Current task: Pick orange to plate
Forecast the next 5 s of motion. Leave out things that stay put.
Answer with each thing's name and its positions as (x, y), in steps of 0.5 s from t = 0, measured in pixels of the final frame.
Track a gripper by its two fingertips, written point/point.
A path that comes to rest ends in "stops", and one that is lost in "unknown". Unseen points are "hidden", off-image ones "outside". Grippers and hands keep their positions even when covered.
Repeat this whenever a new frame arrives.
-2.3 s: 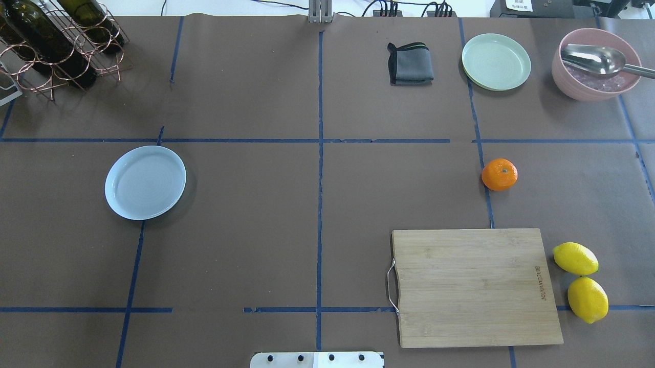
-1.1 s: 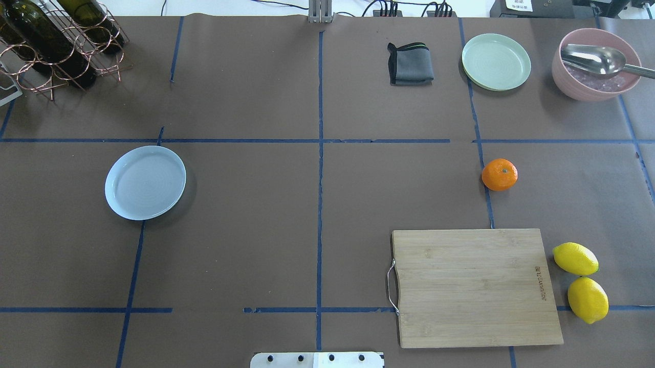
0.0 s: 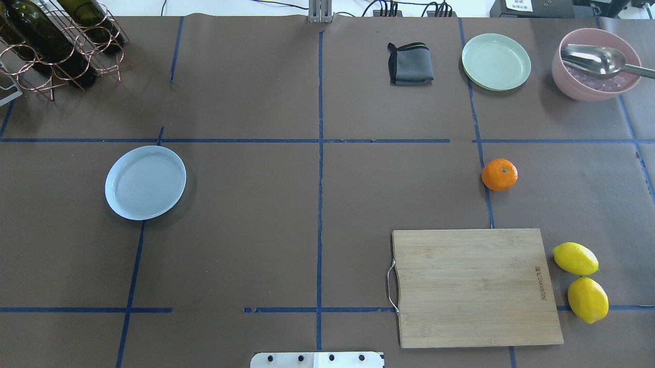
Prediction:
light blue plate: (145, 182) (145, 182) (145, 182) (145, 182) (166, 176) (190, 168) (258, 159) (307, 171) (321, 180) stops
robot's left gripper: outside (39, 134)/(72, 145) (77, 162)/(110, 168) (93, 175)/(124, 178) (113, 179)/(116, 179) (136, 170)/(137, 170) (219, 151)/(220, 150) (279, 176)/(280, 176) (278, 181)/(286, 180) (238, 160)/(276, 165) (95, 78)/(135, 101)

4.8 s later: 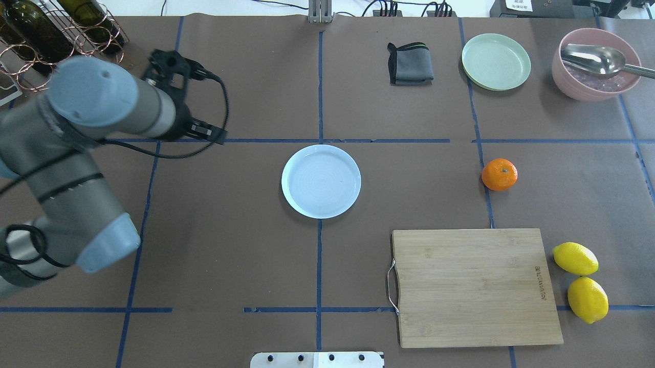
orange: (499, 175) (499, 175) (499, 175) (499, 175) (499, 175) (499, 175) (499, 175) (499, 175) (488, 173) (443, 165) (352, 155)
robot's left gripper: (160, 112)/(200, 129) outside/(22, 74) outside outside outside outside stops
robot's right gripper: outside outside outside outside (578, 137)/(612, 128) (500, 150)/(536, 142) (486, 161)/(522, 153) (482, 174)/(517, 164) (480, 179)/(512, 169) (427, 165)/(454, 160) (336, 153)/(366, 153)

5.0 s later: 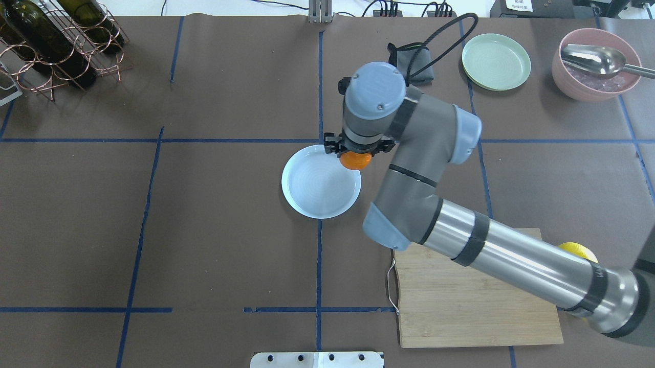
orange: (355, 154) (320, 165) stops
robot's right gripper: (343, 153)/(372, 152) (300, 163)/(329, 164) (304, 169)/(334, 169) (300, 153)/(338, 154) (363, 111)/(403, 109) (472, 85)/(510, 77) (615, 81)/(654, 68) outside outside stops

